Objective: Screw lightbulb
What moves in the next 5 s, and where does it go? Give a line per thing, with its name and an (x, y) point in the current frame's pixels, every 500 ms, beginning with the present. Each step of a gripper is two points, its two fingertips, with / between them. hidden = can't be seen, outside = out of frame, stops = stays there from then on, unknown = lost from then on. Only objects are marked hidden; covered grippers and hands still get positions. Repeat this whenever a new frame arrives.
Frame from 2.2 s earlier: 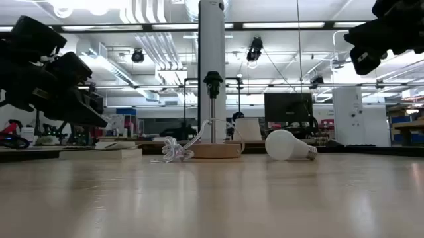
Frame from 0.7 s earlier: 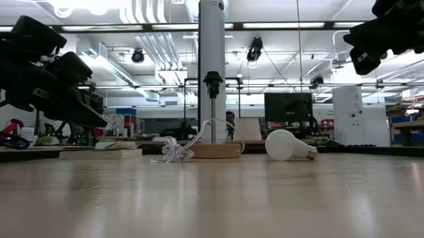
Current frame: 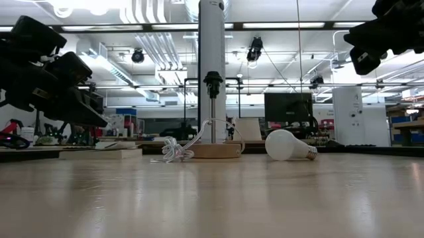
robot's left gripper: (105, 127)/(105, 127) (105, 127)/(105, 127) (105, 127)/(105, 127) (110, 131)/(110, 131) (132, 61)/(132, 61) (116, 10)/(116, 10) (150, 23)/(150, 23) (206, 64)/(206, 64) (236, 115)/(236, 115) (257, 140)/(257, 140) (263, 141)/(263, 141)
robot's right gripper: (351, 33)/(346, 38) (351, 33)/(346, 38) (351, 33)/(346, 38) (350, 29)/(346, 34) (349, 9)/(344, 13) (349, 9)/(344, 12) (331, 26)/(329, 31) (316, 73)/(316, 75) (314, 115)/(314, 115) (310, 139)/(310, 139) (302, 146)/(302, 146)

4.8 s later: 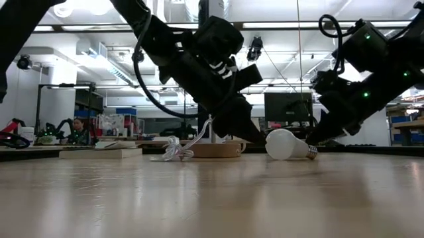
white light bulb: (289, 145) (282, 145) (282, 145) (284, 145) (279, 145) (268, 145) (259, 145) (256, 145) (257, 145) (252, 135) (230, 81)
robot's left gripper: (265, 144)/(265, 144) (243, 144)/(243, 144) (252, 147)/(252, 147) (251, 141)/(251, 141) (254, 138)/(254, 138) (247, 141)/(247, 141) (248, 139)/(248, 139) (233, 141)/(234, 140) (236, 149)/(243, 149) (246, 163)/(252, 164) (251, 113)/(255, 112)
robot's right gripper: (304, 146)/(304, 146) (292, 134)/(292, 134) (299, 141)/(299, 141) (299, 137)/(299, 137) (307, 149)/(307, 149) (290, 152)/(290, 152) (271, 153)/(271, 153) (278, 162)/(278, 162) (278, 162)/(278, 162) (278, 162)/(278, 162) (305, 133)/(305, 133)

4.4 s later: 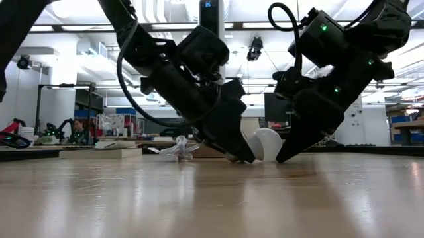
white light bulb: (256, 145) (235, 92) (213, 38) (210, 20) (213, 26) (214, 24) (216, 18) (215, 21) (212, 22) (217, 21) (218, 21)
robot's left gripper: (245, 164)/(253, 165) (249, 133)/(254, 133) (228, 30)/(232, 27) (215, 38)/(218, 35) (218, 41)/(219, 38) (220, 28)/(219, 24) (224, 26)/(223, 23) (221, 35)/(221, 32) (218, 35)/(218, 32) (224, 34)/(224, 32) (227, 38)/(227, 36)
robot's right gripper: (278, 162)/(278, 162) (304, 146)/(304, 146) (296, 93)/(296, 93) (271, 82)/(271, 82) (260, 61)/(260, 61) (251, 45)/(251, 45) (235, 25)/(236, 28) (220, 26)/(221, 30) (220, 20)/(220, 24) (215, 21)/(215, 26) (215, 23)/(215, 26)

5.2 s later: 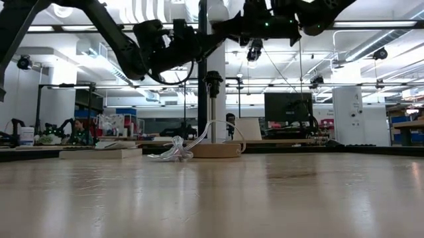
white light bulb: (218, 21) (216, 31) (215, 41) (212, 54) (211, 58) stops
robot's left gripper: (228, 42)/(228, 39) (221, 50)/(221, 48) (194, 44)/(194, 44) (192, 49)/(192, 49) (195, 52)/(195, 52) (200, 56)/(200, 56) (200, 56)/(200, 56) (200, 58)/(200, 58) (198, 58)/(198, 58) (201, 55)/(201, 55) (202, 54)/(202, 54)
robot's right gripper: (215, 21)/(216, 24) (223, 31)/(224, 35) (215, 47)/(215, 52) (211, 56)/(210, 61) (209, 64)/(208, 68) (210, 64)/(209, 71) (214, 68)/(213, 74) (222, 63)/(221, 70) (229, 65)/(231, 66) (223, 56)/(223, 56) (222, 55)/(222, 55)

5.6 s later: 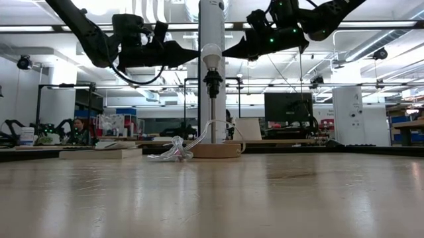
robot's right gripper: (221, 53)/(221, 53) (222, 52)/(222, 52) (221, 50)/(221, 50) (226, 55)/(226, 55) (227, 56)/(227, 56) (223, 54)/(223, 54) (222, 53)/(222, 53) (223, 52)/(223, 52) (220, 50)/(220, 50) (226, 46)/(226, 46) (224, 55)/(224, 55)

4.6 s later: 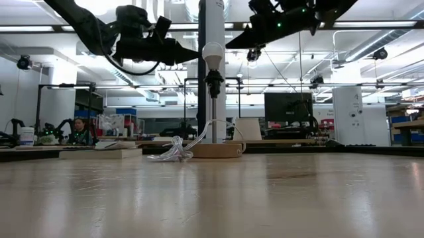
robot's right gripper: (229, 46)/(229, 46) (224, 55)/(224, 55) (223, 53)/(223, 53) (230, 54)/(230, 54) (225, 55)/(225, 55) (223, 55)/(223, 55) (230, 60)/(230, 60) (225, 55)/(225, 55) (224, 55)/(224, 55) (228, 62)/(228, 62) (227, 56)/(227, 56)

